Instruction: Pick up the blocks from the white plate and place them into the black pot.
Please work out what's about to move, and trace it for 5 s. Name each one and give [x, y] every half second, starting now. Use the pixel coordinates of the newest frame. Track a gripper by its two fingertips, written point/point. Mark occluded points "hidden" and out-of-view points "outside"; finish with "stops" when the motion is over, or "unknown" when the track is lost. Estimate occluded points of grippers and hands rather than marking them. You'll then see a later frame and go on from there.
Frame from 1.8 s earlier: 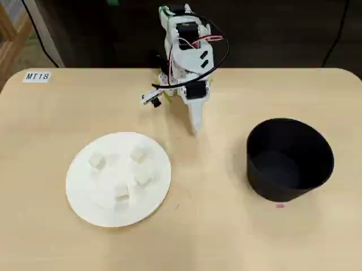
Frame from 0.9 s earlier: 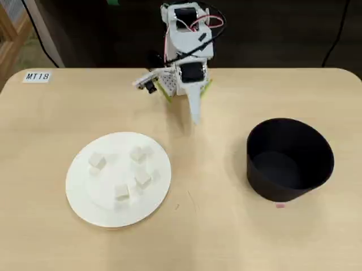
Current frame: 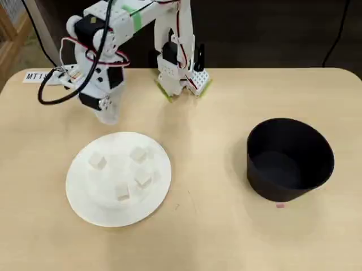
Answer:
white block: [97, 161] [97, 161] [97, 161] [98, 161] [101, 159] [114, 147] [246, 125] [291, 140] [289, 172] [288, 178] [288, 178]
gripper: [114, 122]/[114, 122] [115, 130]/[102, 153] [108, 139]/[87, 168] [111, 145]/[93, 171] [106, 154]/[100, 161] [103, 145]/[97, 152] [261, 129]/[270, 132] [288, 136]/[300, 138] [239, 144]/[241, 145] [137, 149]/[137, 149] [127, 171]/[127, 171]

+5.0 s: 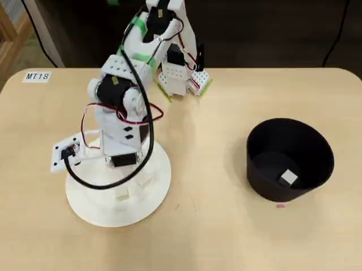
white block: [288, 178] [288, 178] [288, 178] [288, 178] [288, 178] [288, 178] [288, 178] [289, 179] [292, 180] [296, 182] [299, 183]
white block: [122, 193] [122, 193] [121, 192] [119, 191] [150, 191] [270, 156] hidden hidden hidden hidden [273, 164]
gripper: [127, 171]/[127, 171] [122, 172]/[124, 198] [121, 178]/[122, 199] [118, 184]/[118, 192] [146, 187]/[148, 196] [264, 155]/[275, 159] [286, 150]/[297, 154] [281, 149]/[300, 156] [219, 149]/[219, 149] [139, 162]/[139, 162] [153, 163]/[153, 163]

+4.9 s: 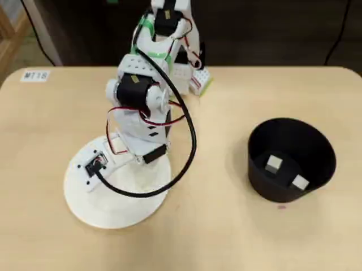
white block: [143, 179] [143, 179] [143, 179] hidden hidden [291, 135] [288, 147] [274, 174] [271, 180] stops
gripper: [148, 163]/[148, 163] [144, 157]/[157, 175] [141, 157]/[153, 178] [141, 165]/[145, 172] [135, 168]/[138, 176] [259, 140]/[268, 143] [287, 146]/[297, 148] [284, 152]/[318, 159] [244, 154]/[244, 154] [150, 159]/[150, 159] [136, 123]/[136, 123]

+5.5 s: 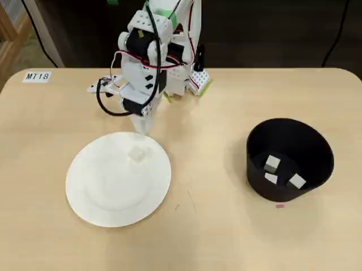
white block: [271, 180] [271, 180] [271, 180] [271, 180] [271, 180] [269, 179] [267, 179] [265, 178] stops
white block: [137, 154] [137, 154] [136, 155] [135, 157] [132, 163] [160, 168] [209, 171] [259, 174] [279, 176] stops
gripper: [146, 130]/[143, 133] [146, 138]/[130, 158] [143, 147]/[126, 171] [138, 158]/[132, 165] [119, 170]/[114, 176] [220, 154]/[223, 156] [296, 143]/[305, 143] [285, 148]/[320, 149] [251, 144]/[251, 144] [186, 119]/[186, 119] [186, 130]/[186, 130]

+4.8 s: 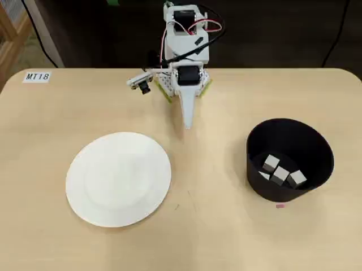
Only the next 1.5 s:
gripper: [187, 126]/[187, 126] [185, 135]/[185, 135] stops

